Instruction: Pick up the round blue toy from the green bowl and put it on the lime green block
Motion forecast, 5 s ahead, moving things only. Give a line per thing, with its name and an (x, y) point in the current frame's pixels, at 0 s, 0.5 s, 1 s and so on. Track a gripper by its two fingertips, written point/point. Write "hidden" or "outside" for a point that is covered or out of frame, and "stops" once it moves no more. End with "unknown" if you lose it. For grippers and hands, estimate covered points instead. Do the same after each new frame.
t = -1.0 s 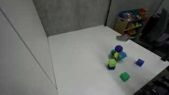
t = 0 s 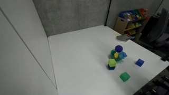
round blue-purple toy ball: (119, 49) (119, 49) (119, 49) (119, 49) (119, 49) (119, 49) (119, 49) (119, 49) (118, 47) (117, 46) (117, 49)
gripper: outside (166, 24)/(158, 28) (146, 31)/(139, 34) (136, 34)/(128, 35) (132, 35)/(125, 36) (130, 40)/(123, 42) (125, 44)/(118, 45) (122, 47)/(116, 49) (120, 46)/(116, 48) (119, 43)/(115, 44) (119, 46)/(115, 47)

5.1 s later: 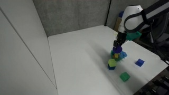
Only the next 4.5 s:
round blue-purple toy ball: (117, 49) (119, 56) (119, 58) (117, 58) (116, 58) (115, 59) stops
gripper: (120, 47)/(116, 49) (121, 54)/(117, 56) (121, 57)/(118, 59) (119, 56)/(116, 59) (117, 56)/(114, 58) (117, 56)/(113, 60) (117, 55)/(113, 59) (119, 49)/(114, 53) (125, 42)/(120, 44) (137, 37)/(130, 39)

